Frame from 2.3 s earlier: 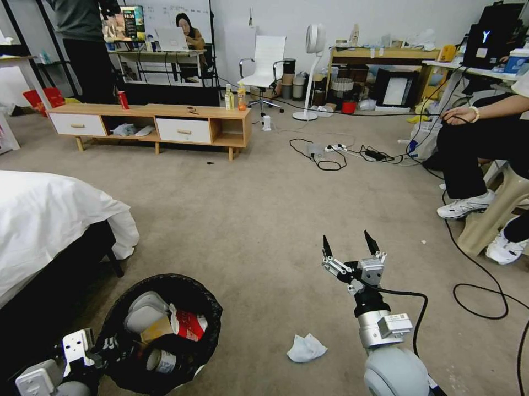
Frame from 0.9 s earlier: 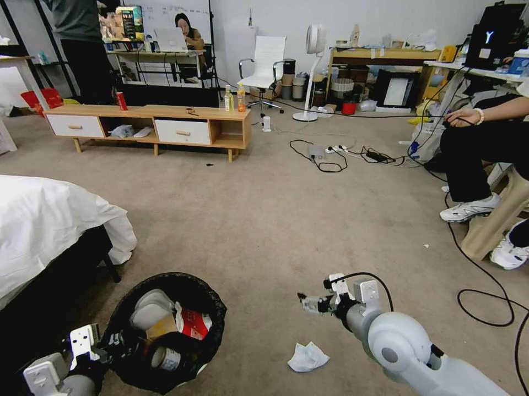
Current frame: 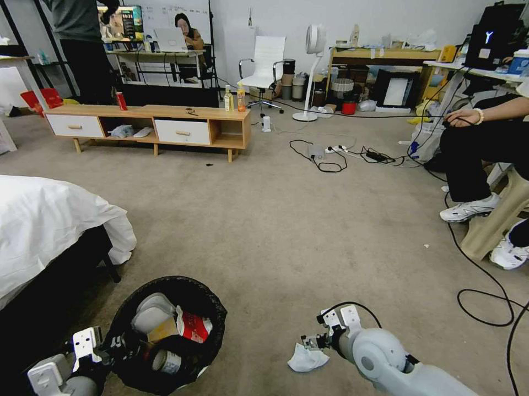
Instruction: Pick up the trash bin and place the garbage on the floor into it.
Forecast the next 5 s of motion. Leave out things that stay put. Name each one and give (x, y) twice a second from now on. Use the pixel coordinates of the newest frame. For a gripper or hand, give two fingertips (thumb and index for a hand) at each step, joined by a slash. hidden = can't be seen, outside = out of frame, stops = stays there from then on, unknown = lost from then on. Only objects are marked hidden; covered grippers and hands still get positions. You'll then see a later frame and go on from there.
black lined trash bin: (165, 336) (166, 337) (166, 337) (165, 338) (165, 338) (167, 337) (169, 334) (171, 327) (173, 322) stops
crumpled white tissue: (308, 357) (308, 357) (308, 357) (307, 357) (306, 358) (306, 353) (308, 344) (292, 300) (243, 251) (201, 259) (181, 293)
robot's left gripper: (123, 329)/(124, 329) (125, 331)/(126, 331) (124, 332)/(125, 331) (124, 332)/(125, 331) (124, 333)/(125, 332) (124, 333)/(125, 333) (127, 331)/(128, 331) (131, 322)/(132, 322) (132, 317)/(133, 317) (134, 315)/(135, 315) (134, 313)/(135, 313)
robot's right gripper: (331, 324)/(302, 333) (329, 340)/(301, 348) (328, 346)/(300, 354) (322, 349)/(295, 358) (313, 356)/(297, 362) (313, 362)/(311, 363) (314, 353)/(314, 353) (299, 300)/(299, 300) (249, 231)/(249, 231) (196, 252)/(195, 252) (187, 288)/(187, 288)

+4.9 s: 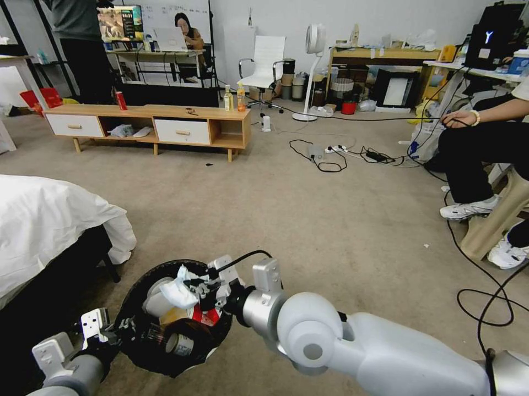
black lined trash bin: (173, 318) (172, 317) (174, 318) (176, 319) (176, 321) (177, 321) (175, 323) (169, 325) (164, 327) (169, 325) (170, 323)
crumpled white tissue: (180, 290) (187, 304) (199, 308) (198, 309) (198, 310) (198, 310) (196, 311) (191, 312) (186, 314) (190, 311) (192, 309)
robot's left gripper: (134, 314)/(135, 313) (134, 312)/(135, 312) (136, 313)/(137, 313) (137, 315)/(138, 315) (137, 317)/(138, 316) (137, 317)/(138, 317) (133, 318)/(134, 317) (119, 323)/(120, 323) (119, 322)/(120, 321) (124, 316)/(125, 315) (126, 314)/(127, 314)
robot's right gripper: (188, 284)/(188, 284) (193, 299)/(192, 299) (207, 303)/(205, 304) (213, 291)/(192, 301) (215, 276)/(179, 290) (221, 221)/(183, 229) (284, 155)/(249, 155) (398, 118)/(355, 117) (491, 184)/(427, 183) outside/(464, 239) (468, 269)/(410, 262)

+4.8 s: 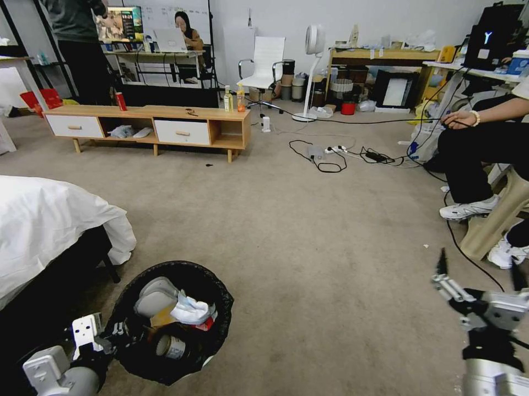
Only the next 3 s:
human hand with bracelet: (442, 119)/(442, 124) (442, 119)/(442, 124) (442, 119)/(442, 124) (412, 115)/(411, 120) (388, 112)/(387, 117) (391, 115)/(390, 119) (393, 117)/(393, 122)
robot's right gripper: (503, 264)/(437, 255) (429, 272)/(379, 269) (425, 269)/(376, 267) (425, 269)/(376, 267) (423, 269)/(375, 267) (416, 270)/(369, 269) (416, 269)/(369, 267)

